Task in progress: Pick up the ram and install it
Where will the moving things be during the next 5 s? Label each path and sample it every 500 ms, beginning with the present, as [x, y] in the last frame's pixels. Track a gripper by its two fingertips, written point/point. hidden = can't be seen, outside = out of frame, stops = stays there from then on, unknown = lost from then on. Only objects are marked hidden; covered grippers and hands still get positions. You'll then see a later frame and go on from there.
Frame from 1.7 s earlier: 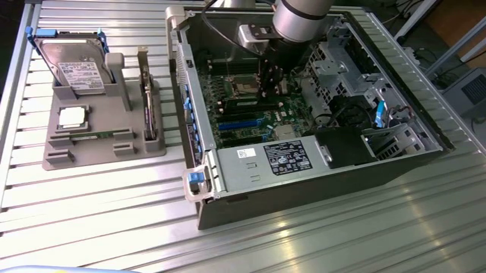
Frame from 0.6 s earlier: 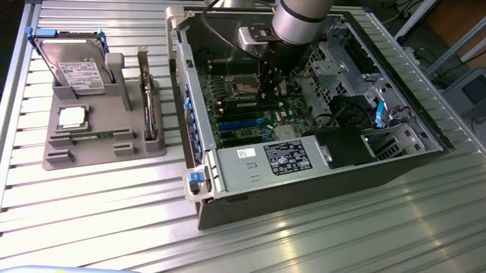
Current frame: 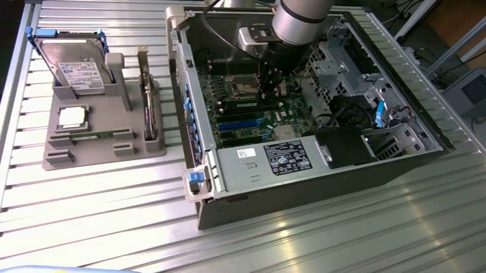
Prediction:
gripper: [257, 149]/[257, 150] [257, 151]/[257, 152] [257, 150]/[257, 153] [257, 147]/[257, 150] [257, 148]/[257, 148] [265, 148]/[265, 148] [274, 148]/[274, 148] [281, 148]/[281, 148] [289, 148]/[289, 148] [293, 145]/[294, 145] [295, 142]/[295, 142]

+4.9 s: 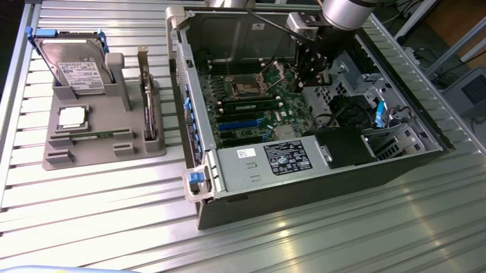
gripper: [295, 142]/[295, 142] [295, 142]/[295, 142] [286, 146]/[286, 146] [279, 151]/[279, 151] [278, 151]/[278, 151] [279, 147]/[279, 147] [272, 147]/[272, 147] [256, 146]/[256, 146] [246, 145]/[246, 145] [239, 145]/[239, 145] [229, 146]/[229, 146]

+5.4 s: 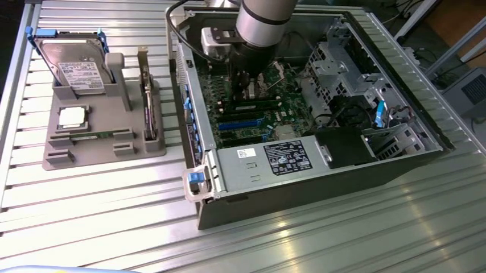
gripper: [229, 148]/[229, 148] [228, 150]/[228, 150] [229, 145]/[229, 145] [238, 145]/[238, 145] [255, 146]/[255, 146] [273, 146]/[273, 146] [281, 146]/[281, 146] [289, 143]/[289, 143] [295, 139]/[295, 139] [303, 136]/[303, 136] [308, 133]/[308, 133]

